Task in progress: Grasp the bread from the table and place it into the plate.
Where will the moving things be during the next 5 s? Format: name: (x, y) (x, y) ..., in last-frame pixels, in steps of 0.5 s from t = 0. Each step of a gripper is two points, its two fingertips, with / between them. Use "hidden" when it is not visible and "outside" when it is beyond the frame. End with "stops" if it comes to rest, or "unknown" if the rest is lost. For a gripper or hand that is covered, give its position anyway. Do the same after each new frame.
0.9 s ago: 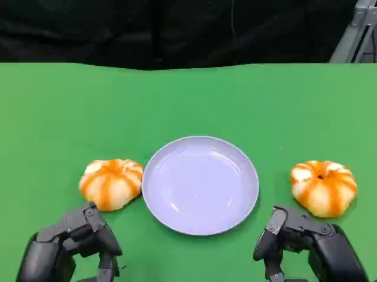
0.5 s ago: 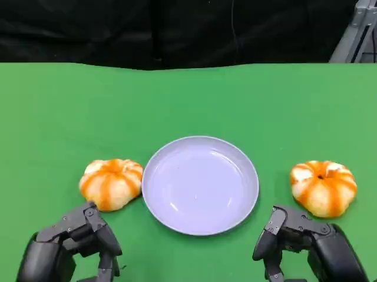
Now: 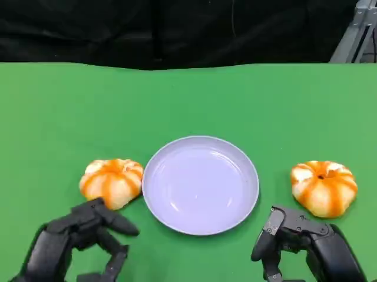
orange-striped bread bun: (111, 184) (111, 184) (111, 184) (111, 184) (113, 180) (110, 161) (114, 144) (145, 133) (178, 141) (202, 172) (208, 186)
left gripper: (125, 247)/(137, 233) (127, 229)/(126, 159) (118, 214)/(125, 163) (115, 210)/(127, 166) (112, 201)/(128, 166) (115, 182)/(125, 147) (123, 166)/(128, 131) (149, 160)/(158, 125) (179, 170)/(191, 132) (199, 198)/(211, 155) (193, 204)/(203, 155)
right gripper: (270, 257)/(253, 259) (267, 260)/(250, 261) (265, 261)/(248, 263) (266, 264)/(249, 266) (266, 264)/(248, 267) (265, 263)/(248, 265) (265, 262)/(247, 264) (265, 263)/(247, 265) (264, 265)/(246, 267) stops

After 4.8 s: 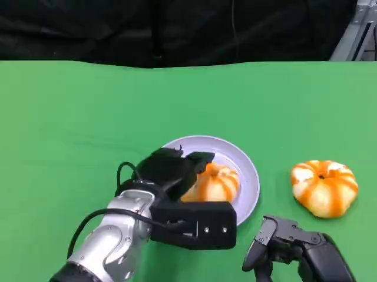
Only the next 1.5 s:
left gripper: (197, 209)/(209, 161) (187, 198)/(194, 146) (176, 188)/(178, 131) (124, 220)/(146, 206)

